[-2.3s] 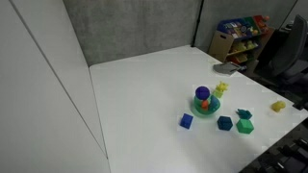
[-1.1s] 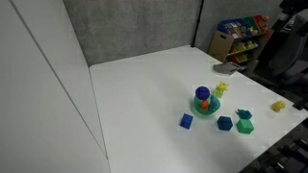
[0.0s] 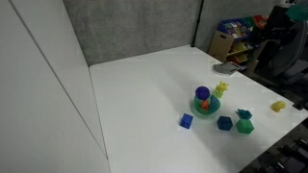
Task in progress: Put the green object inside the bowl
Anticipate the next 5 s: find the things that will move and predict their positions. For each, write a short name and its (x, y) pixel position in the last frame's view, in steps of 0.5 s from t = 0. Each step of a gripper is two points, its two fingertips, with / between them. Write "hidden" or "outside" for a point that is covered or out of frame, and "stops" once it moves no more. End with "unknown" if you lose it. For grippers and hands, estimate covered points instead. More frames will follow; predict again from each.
small teal toy: (244, 114) (244, 114) (244, 114) (244, 114) (244, 114) (244, 114) (244, 114) (244, 114) (245, 114) (244, 108) (241, 99)
gripper: (272, 56)/(250, 56) (270, 57)/(249, 57) (271, 61)/(251, 61) (266, 75)/(250, 75) (259, 89)/(245, 90) (257, 102)/(243, 103) (256, 108)/(242, 110) (254, 112)/(241, 114) (250, 113)/(240, 115) (246, 111)/(241, 112) (243, 98)/(238, 98)

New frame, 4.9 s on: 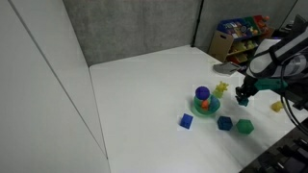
small teal toy: (243, 101) (236, 94) (228, 97) (220, 100) (217, 100) (215, 102) (212, 103) (210, 104) stops
gripper: (244, 101)/(239, 102) (237, 93)/(233, 93) (229, 97)/(225, 97) (222, 99)/(218, 99) (219, 99)/(215, 98) (217, 101)/(213, 100) (213, 103)/(210, 102) (217, 104)/(206, 101) (220, 96)/(204, 92) (232, 80)/(215, 79) (255, 64)/(236, 64)

